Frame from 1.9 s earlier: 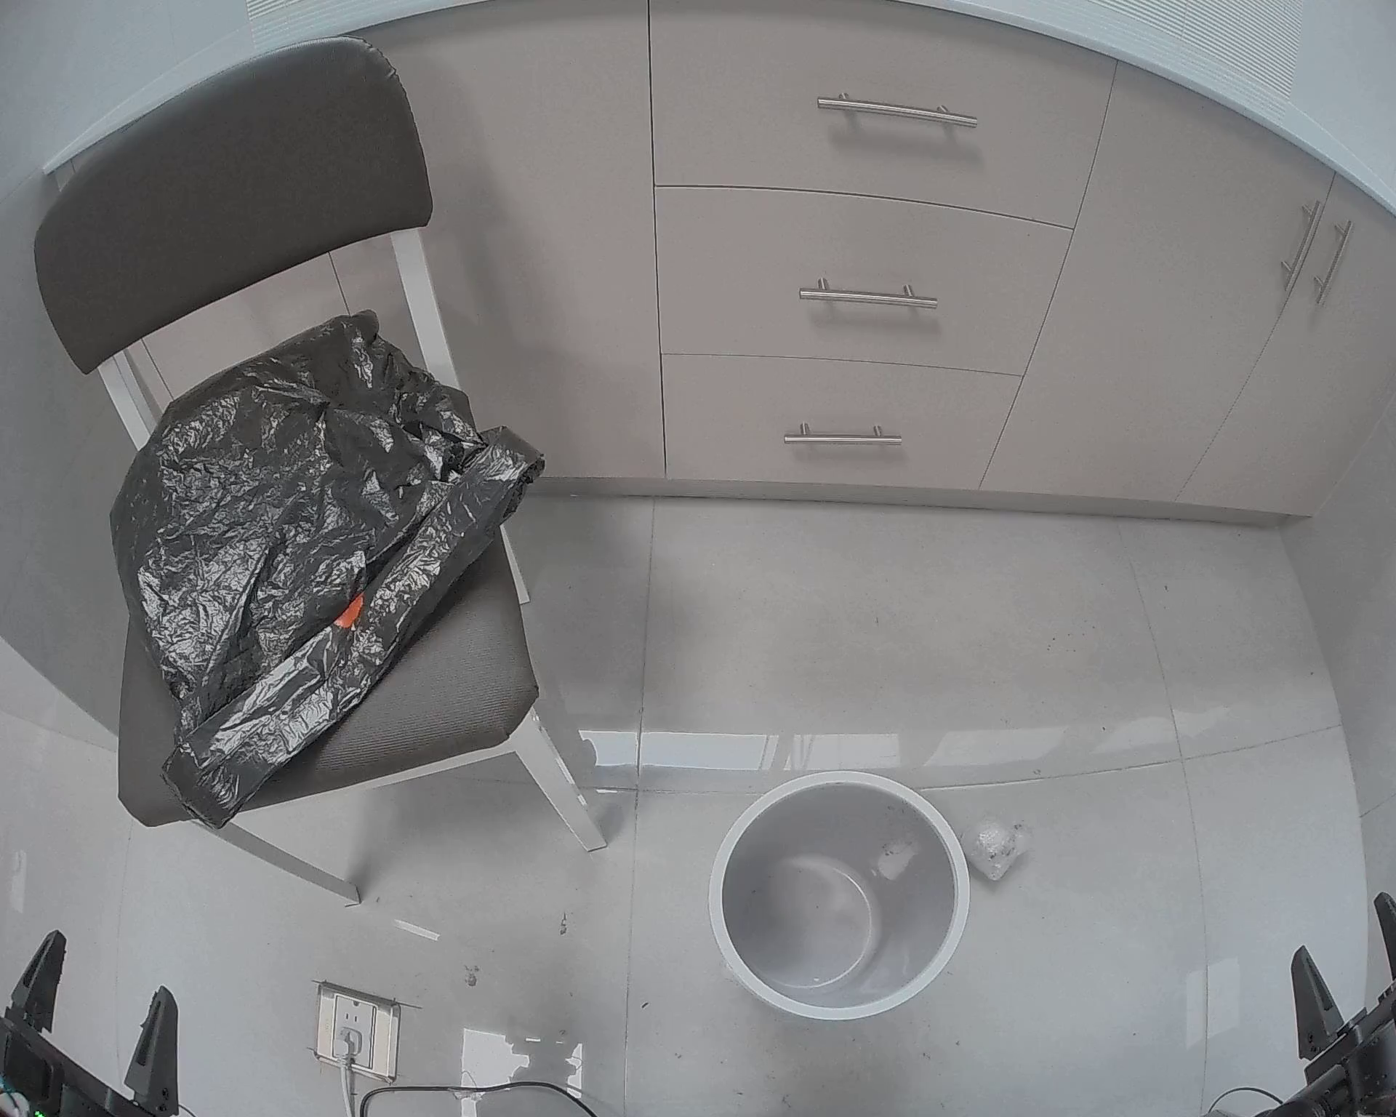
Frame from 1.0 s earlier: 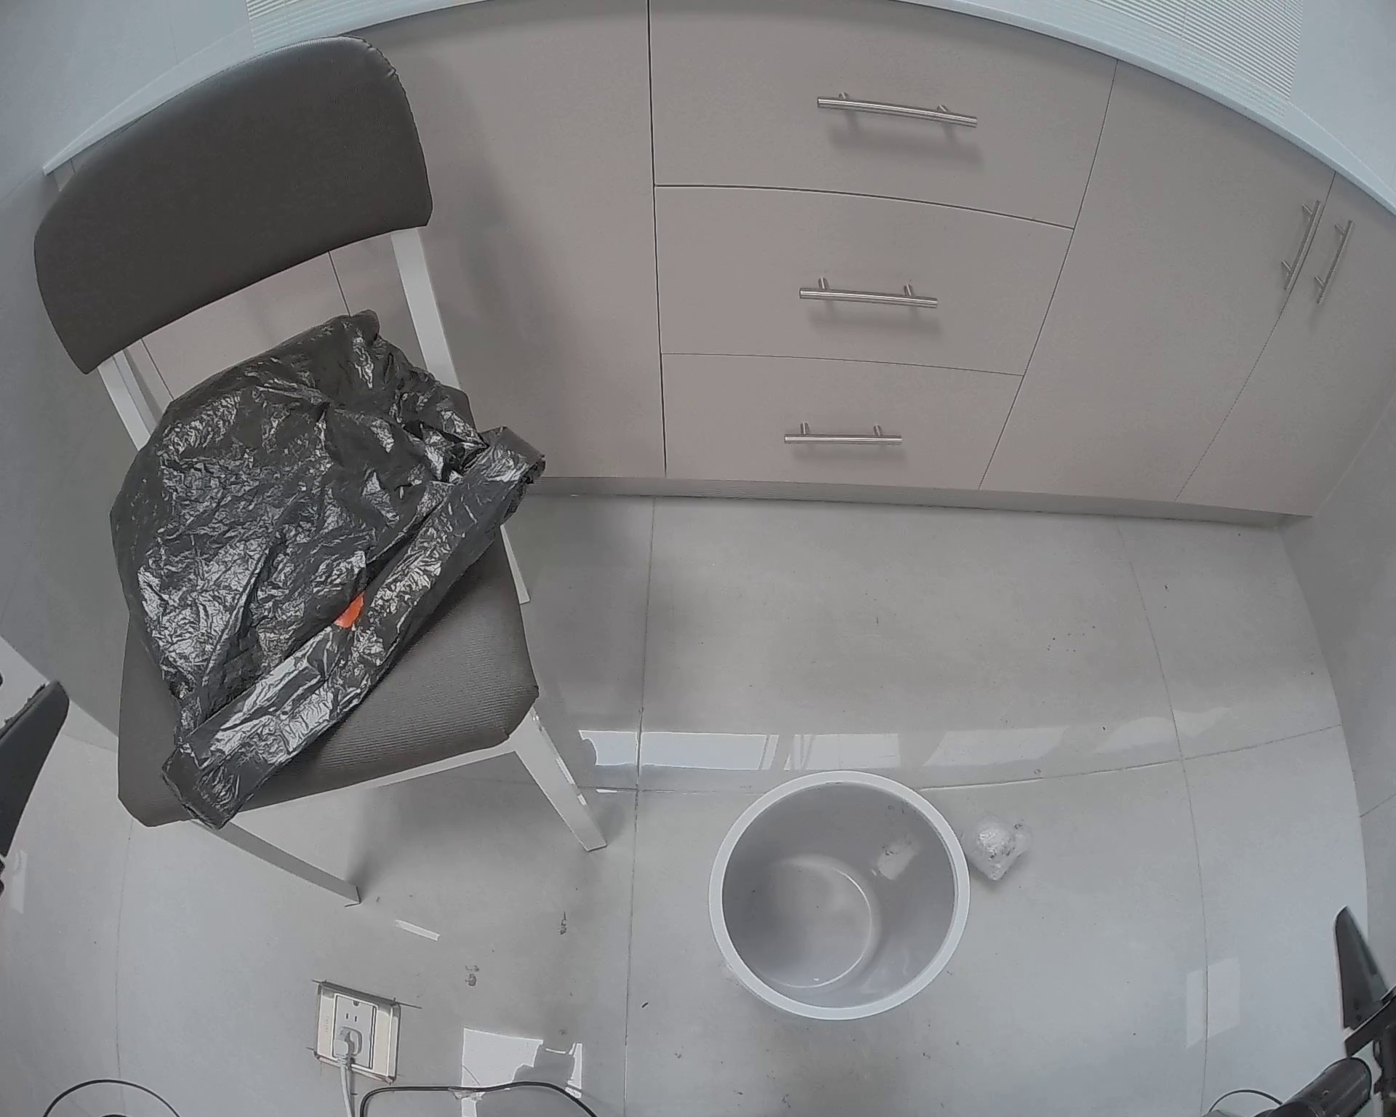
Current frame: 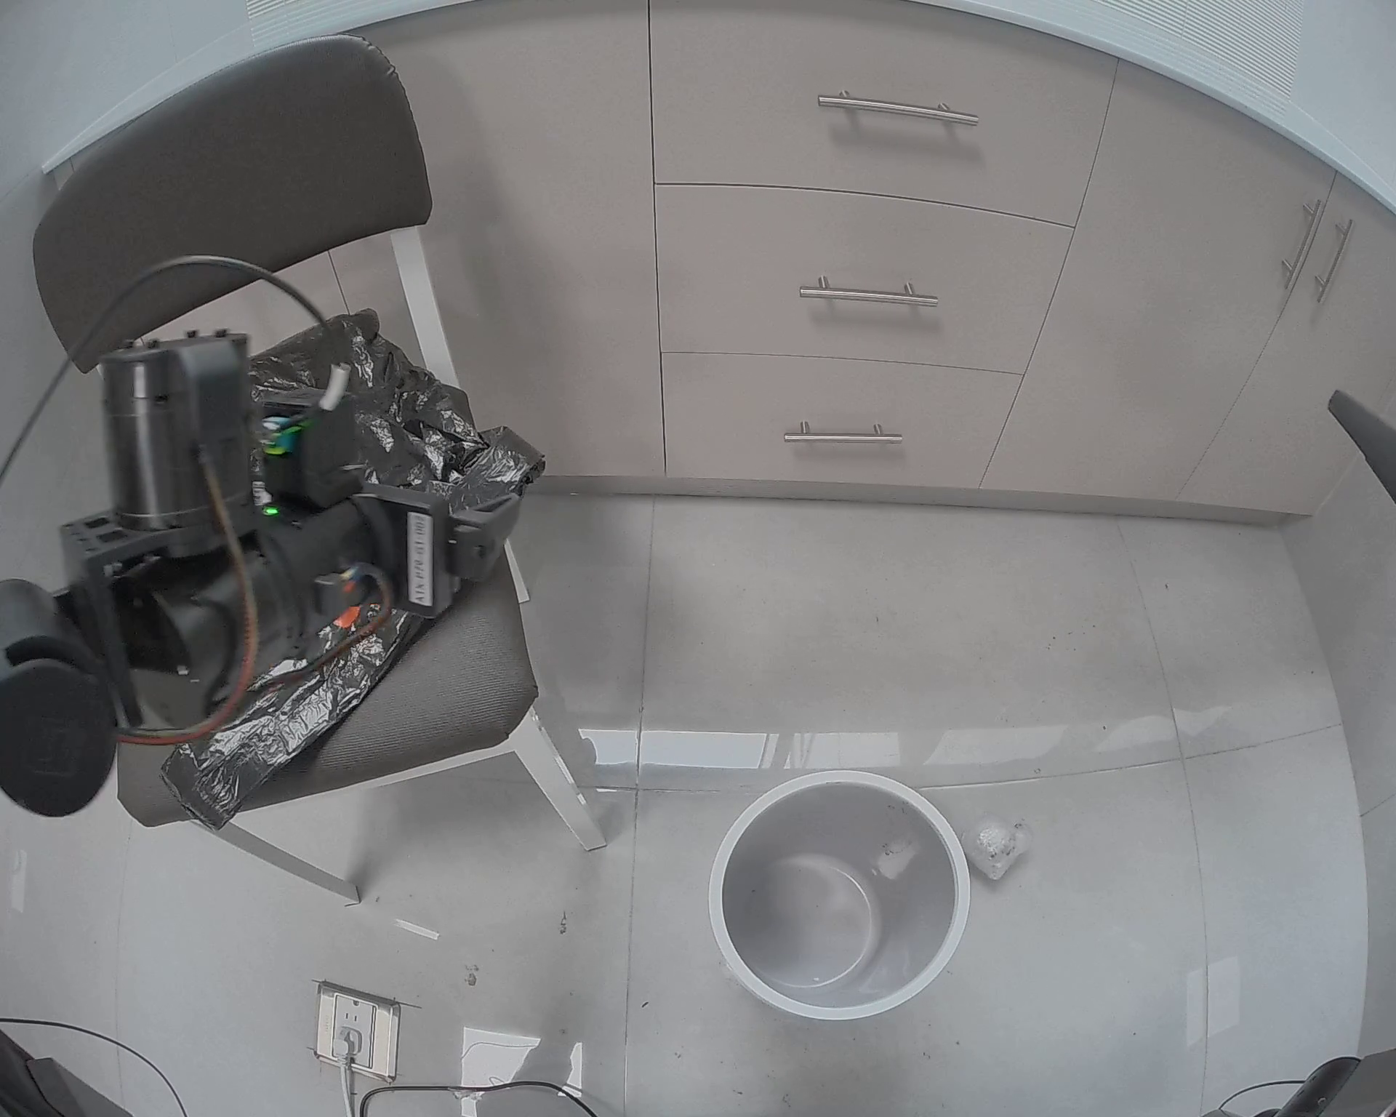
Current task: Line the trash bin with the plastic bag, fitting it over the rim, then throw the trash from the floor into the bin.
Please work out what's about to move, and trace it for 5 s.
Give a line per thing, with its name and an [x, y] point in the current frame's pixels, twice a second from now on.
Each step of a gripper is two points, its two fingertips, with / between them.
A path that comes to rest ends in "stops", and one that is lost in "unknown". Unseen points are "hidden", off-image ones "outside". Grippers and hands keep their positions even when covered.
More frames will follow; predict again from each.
black plastic bag: [310, 554] [310, 554] [311, 553] [312, 552] [321, 548] [333, 544] [368, 543] [493, 502] [616, 506] [661, 497] [699, 472]
robot's left gripper: [366, 480]/[511, 508] [433, 487]/[562, 535] [425, 470]/[544, 515] [411, 436]/[527, 475] [441, 435]/[498, 453] [463, 414]/[470, 414] [480, 333]/[487, 329] [483, 213]/[490, 200] [660, 34]/[667, 16] [730, 79]/[739, 62] [778, 109]/[786, 93]
robot's right gripper: [1337, 401]/[1373, 454] [1312, 406]/[1352, 458] [1304, 421]/[1343, 469] [1303, 425]/[1342, 471] [1302, 428]/[1342, 474] [1296, 446]/[1338, 488] [1279, 487]/[1324, 518] [1186, 573]/[1250, 576] [922, 714]/[1035, 663] [803, 939]/[931, 822] [795, 929]/[923, 822]

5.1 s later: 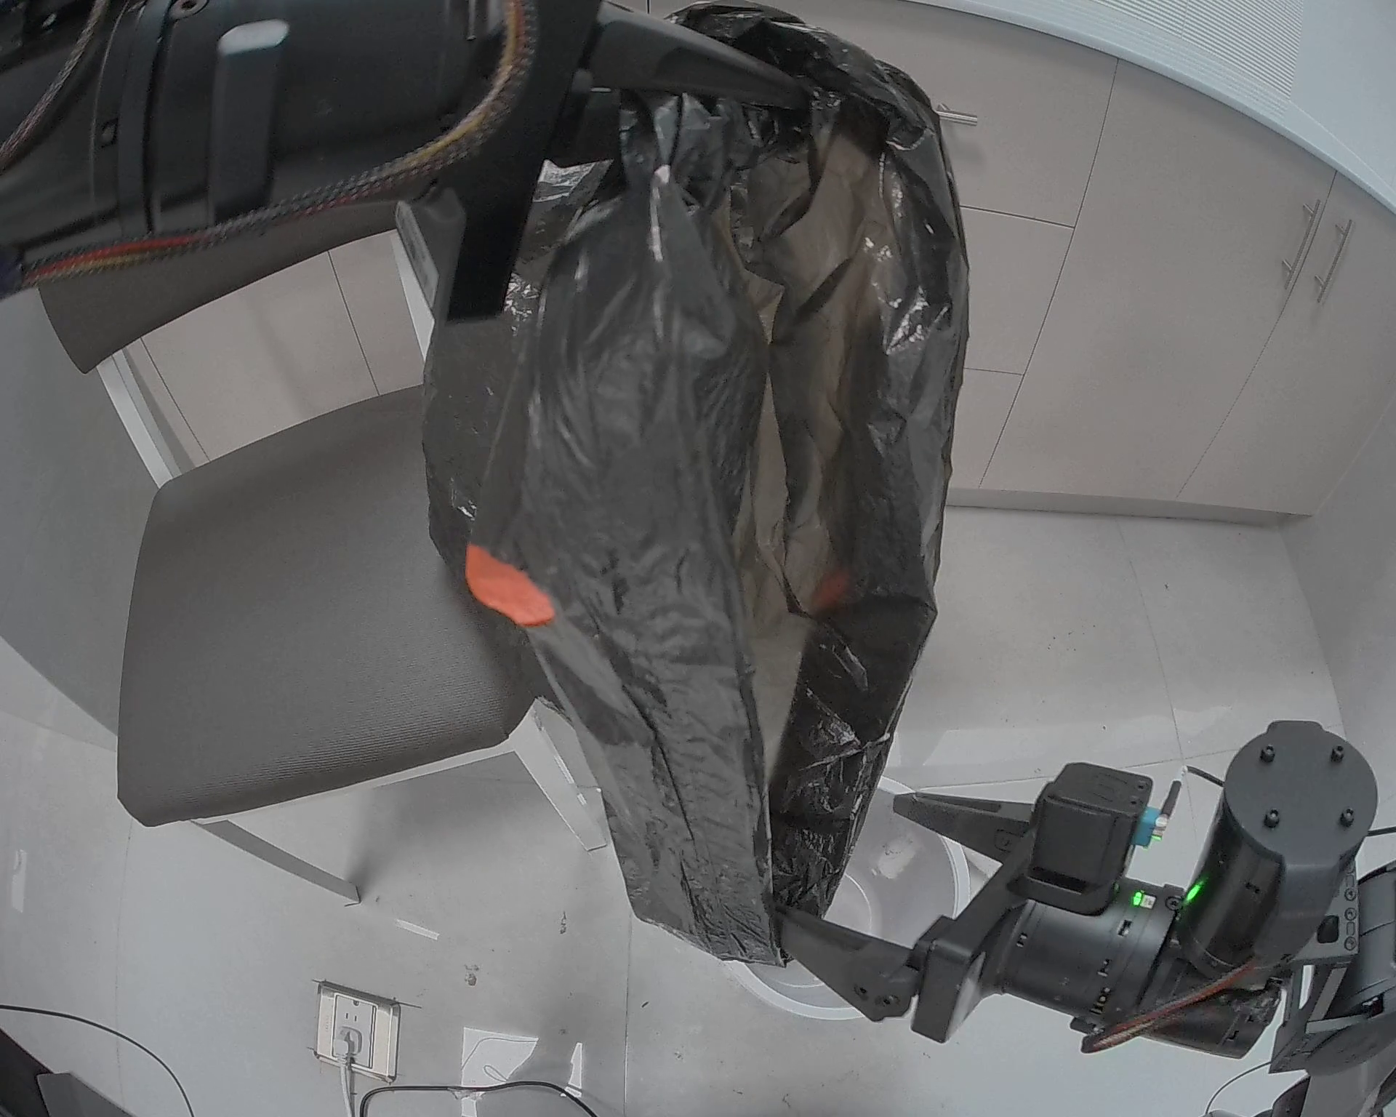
black plastic bag: [707, 467] [707, 476] [747, 483] [783, 595] [815, 737] [834, 868] [857, 887] [880, 905] [893, 919] [865, 911] [851, 910]
robot's left gripper: [782, 110]/[790, 95] [784, 114]/[792, 99] [785, 146]/[794, 131] [768, 386]/[776, 376] [771, 651]/[778, 645] [847, 846]/[854, 844] [909, 886]/[916, 885] [942, 940]/[949, 940] [955, 960]/[961, 959] [921, 938]/[928, 937] [907, 937]/[913, 936]
robot's right gripper: [773, 903]/[904, 803] [670, 865]/[804, 792] [745, 833]/[758, 826] [843, 776]/[849, 773] [941, 895]/[945, 890] [950, 982]/[954, 976] [946, 987]/[949, 981] [1017, 978]/[1020, 973] [1029, 943]/[1032, 937] [982, 905]/[985, 900] [967, 926]/[970, 922]

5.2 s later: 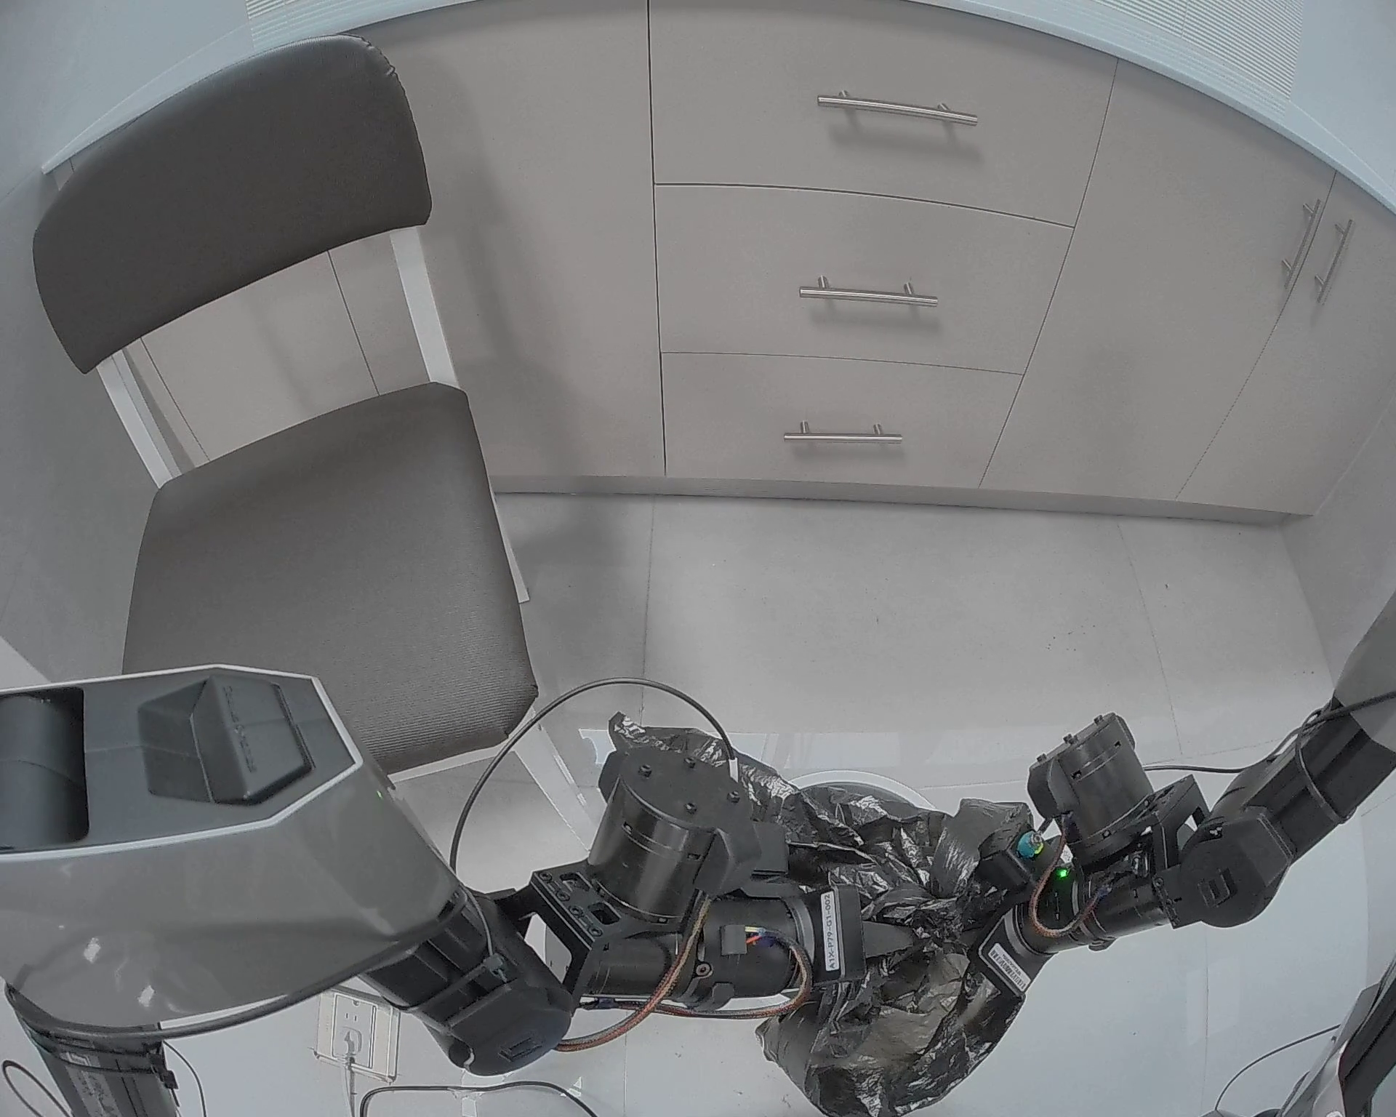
black plastic bag: [846, 910] [845, 912] [839, 907] [846, 904] [857, 898] stops
robot's left gripper: [903, 941]/[909, 940] [899, 944]/[904, 942] [895, 950]/[901, 948] [894, 950]/[900, 948] [899, 956]/[904, 955] [943, 1020]/[949, 1020] [957, 1064]/[963, 1065] [938, 1015]/[943, 1015] [936, 1000]/[941, 999] stops
robot's right gripper: [967, 932]/[970, 928] [961, 936]/[964, 932] [943, 999]/[999, 918] [988, 1006]/[1056, 908] [1018, 808]/[1106, 719] [825, 695]/[924, 644] [773, 728]/[871, 678] [792, 724]/[892, 680] [819, 793]/[918, 737] [841, 775]/[853, 769] [855, 751]/[859, 749]

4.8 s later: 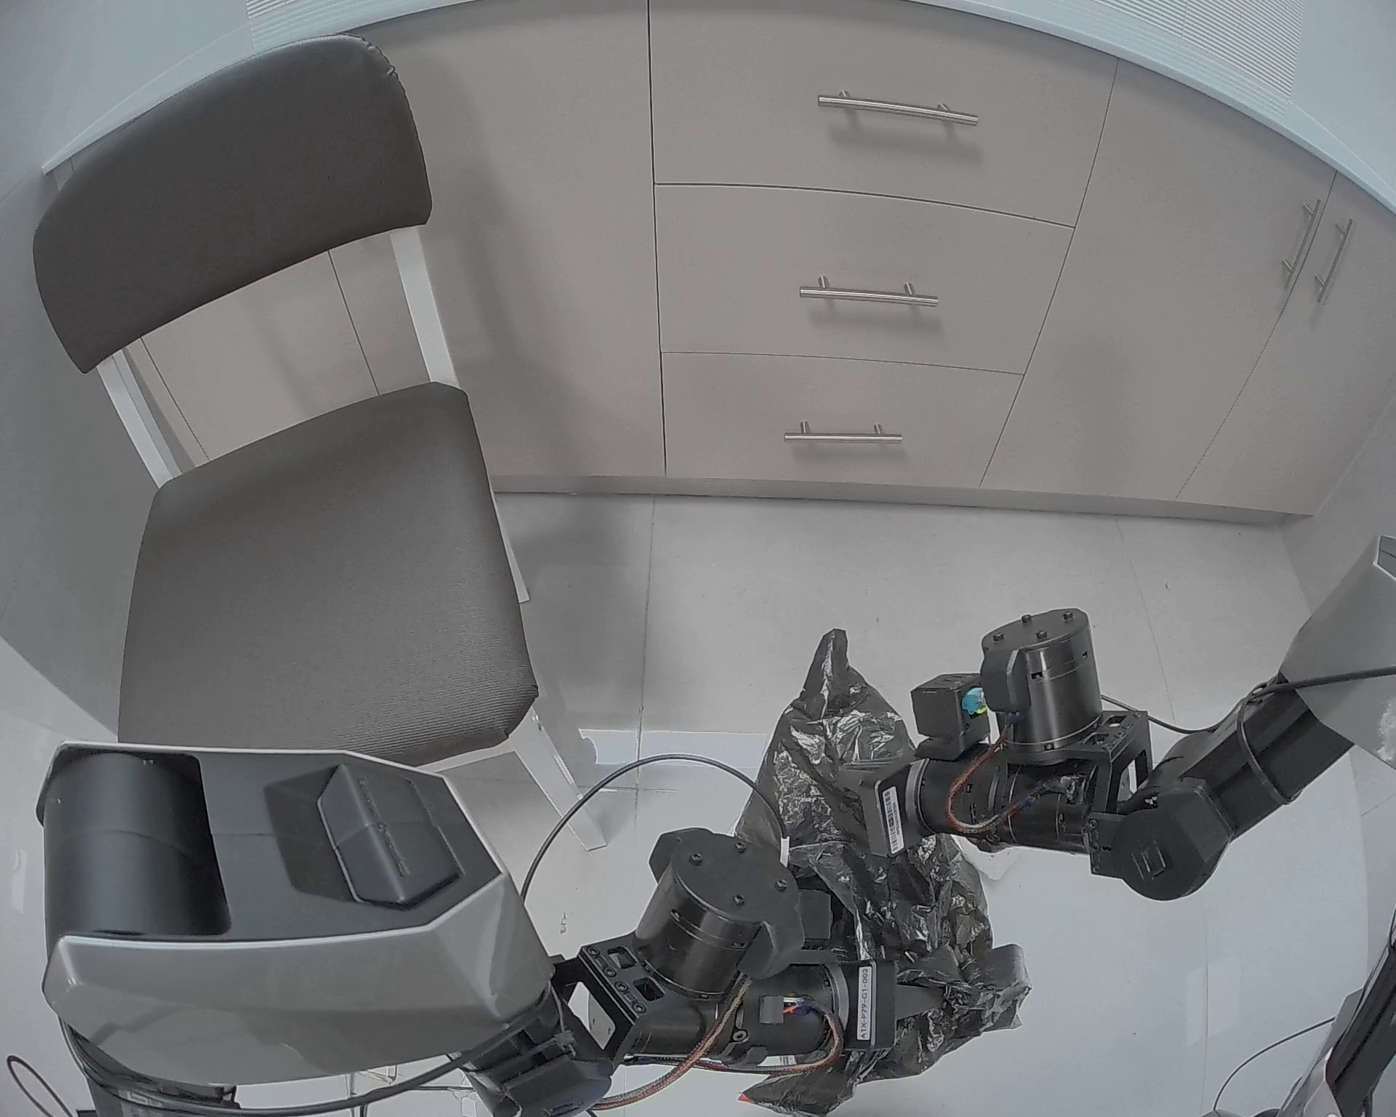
black plastic bag: [868, 897] [868, 897] [870, 905] [876, 925] [876, 934] [871, 937] [870, 940] [868, 942] [868, 940] [855, 945] [848, 940]
robot's left gripper: [935, 1000]/[940, 999] [935, 1000]/[940, 999] [935, 1001]/[940, 1001] [935, 1002]/[941, 1002] [936, 1000]/[941, 999] [935, 1000]/[941, 1000] [935, 1001]/[940, 1000] [935, 1000]/[941, 1000] [931, 997]/[937, 997] [873, 907]/[878, 906] [817, 848]/[823, 848]
robot's right gripper: [847, 773]/[851, 770] [855, 714]/[859, 712] [854, 724]/[858, 723] [881, 828]/[884, 826] [869, 829]/[873, 828] [855, 838]/[858, 837] [857, 848]/[861, 847] [856, 849]/[859, 848] [878, 827]/[881, 826] [918, 753]/[922, 752] [937, 729]/[941, 729]

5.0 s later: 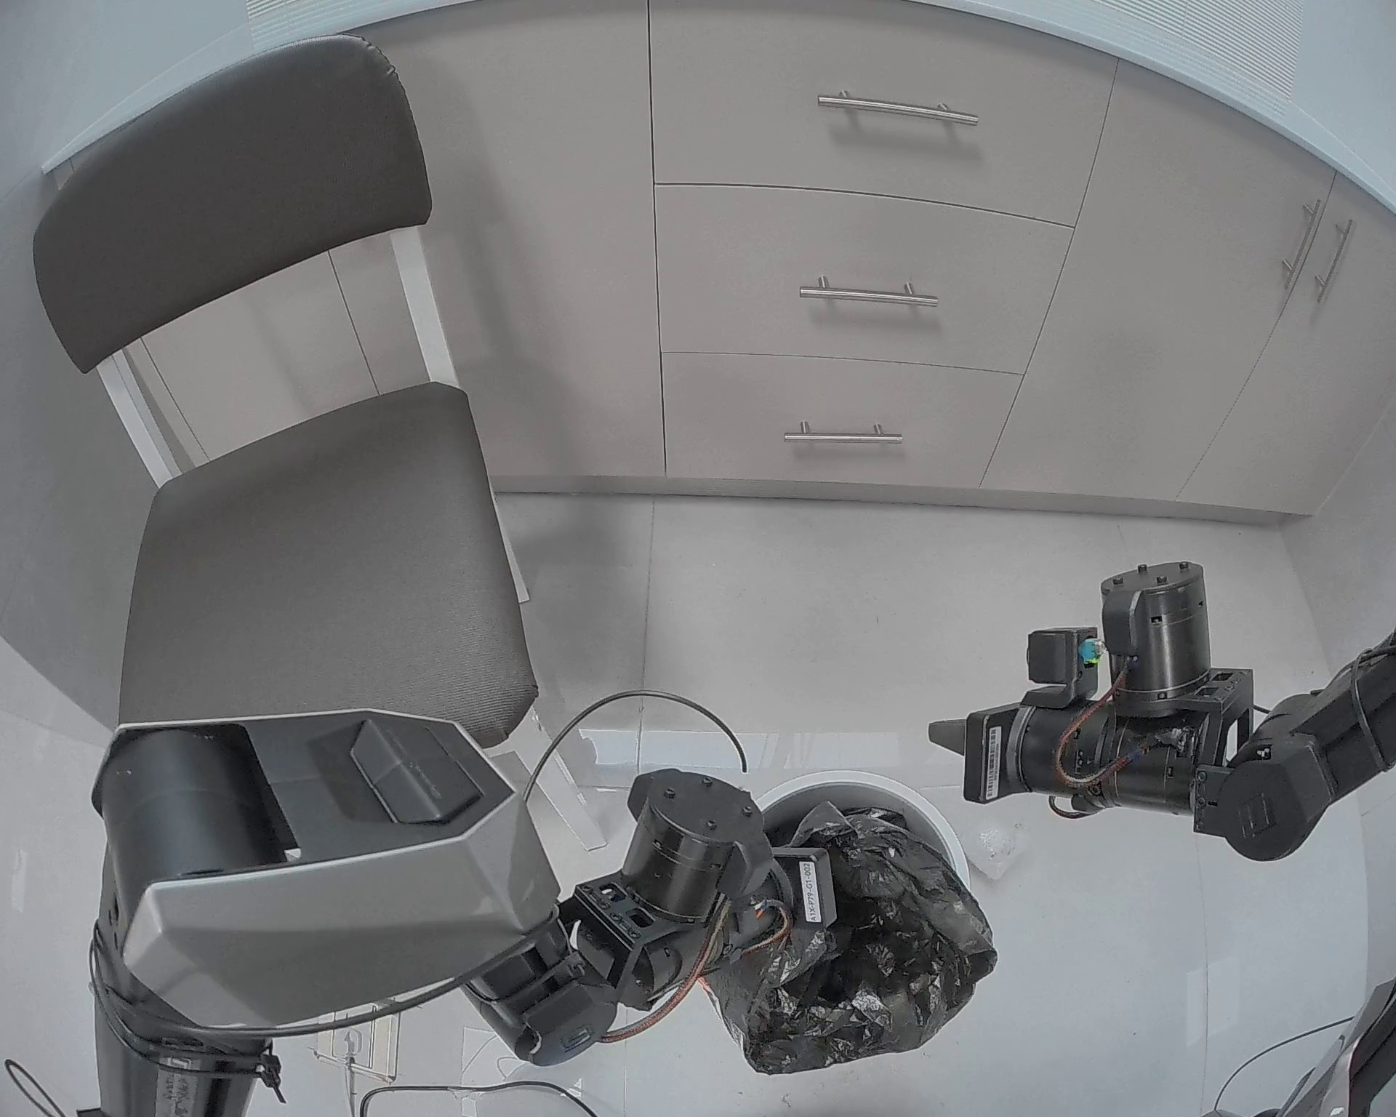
black plastic bag: [848, 940] [846, 932] [846, 932] [846, 932] [851, 932] [844, 923] [844, 912] [841, 908] [838, 904] stops
robot's left gripper: [817, 848]/[823, 848] [798, 845]/[804, 845] [793, 841]/[799, 841] [794, 847]/[800, 847] [798, 849]/[804, 849] [790, 835]/[796, 835] [791, 829]/[797, 829] [781, 821]/[787, 821] [708, 805]/[814, 810] [676, 805]/[778, 814] [661, 819]/[762, 825]
robot's right gripper: [937, 729]/[941, 729] [918, 803]/[921, 801] [873, 850]/[963, 793] [886, 867]/[974, 806] [909, 886]/[991, 820] [907, 837]/[996, 790] [917, 798]/[1006, 763] stops

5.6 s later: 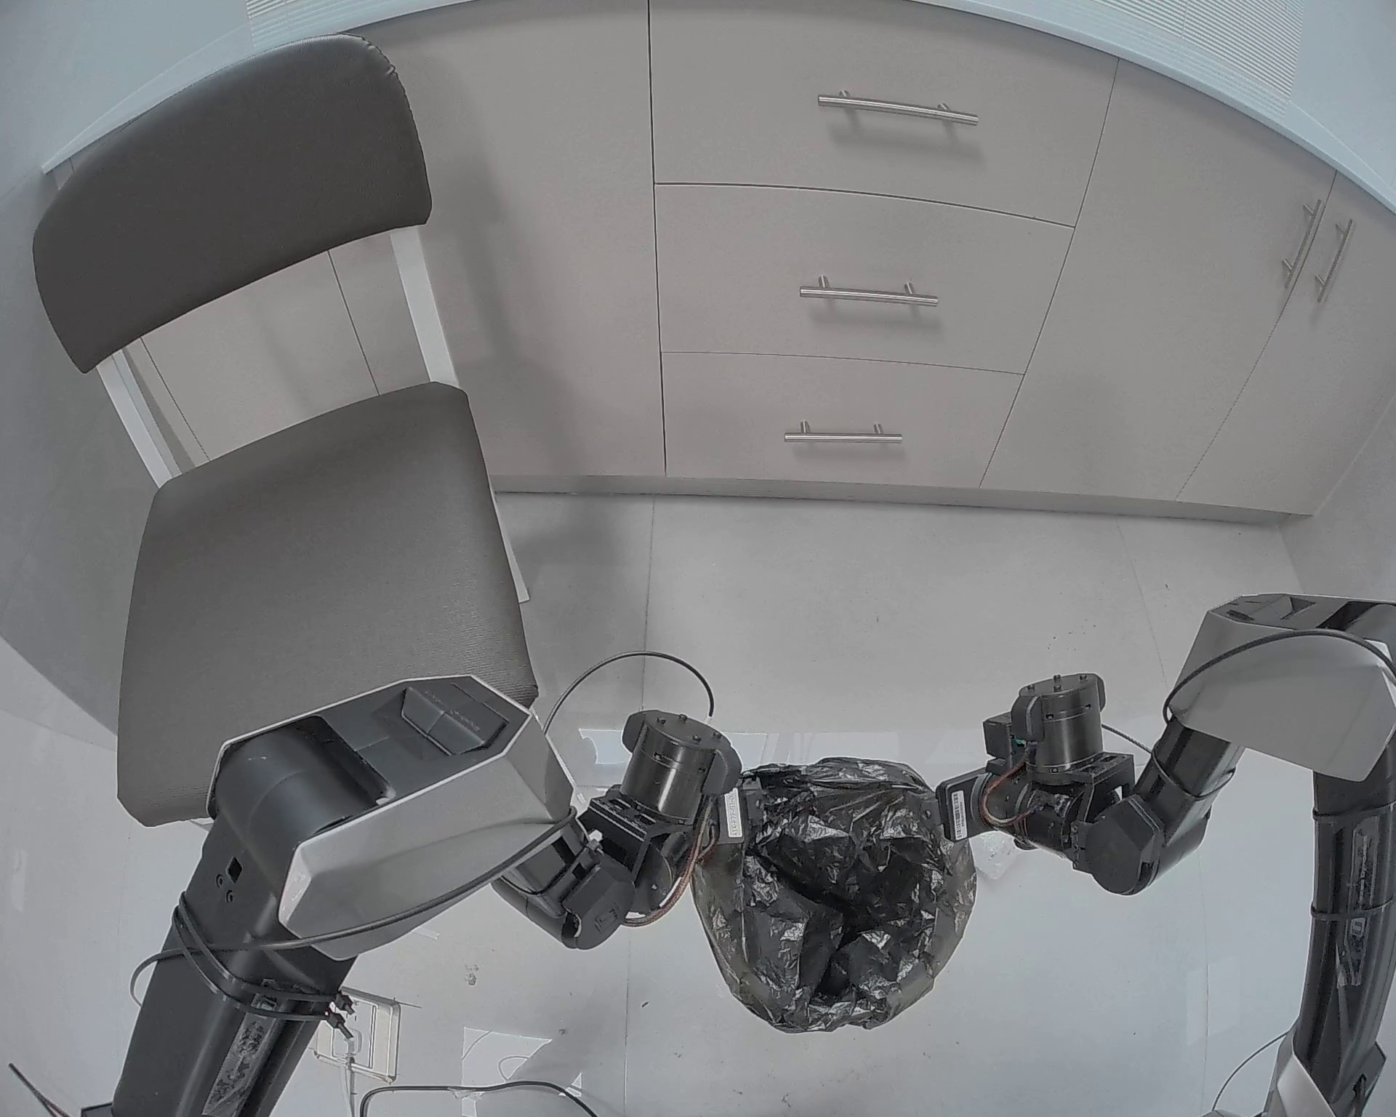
robot's left gripper: [651, 789]/[753, 783] [637, 793]/[738, 786] [626, 811]/[726, 805] stops
robot's right gripper: [915, 791]/[1002, 761] [915, 791]/[1002, 761] [915, 789]/[1003, 760] [909, 768]/[998, 749] [915, 760]/[1003, 747] [926, 765]/[1012, 753] [919, 760]/[1006, 753] [881, 727]/[976, 714] [819, 743]/[914, 723] [832, 756]/[923, 738] [849, 750]/[937, 735]

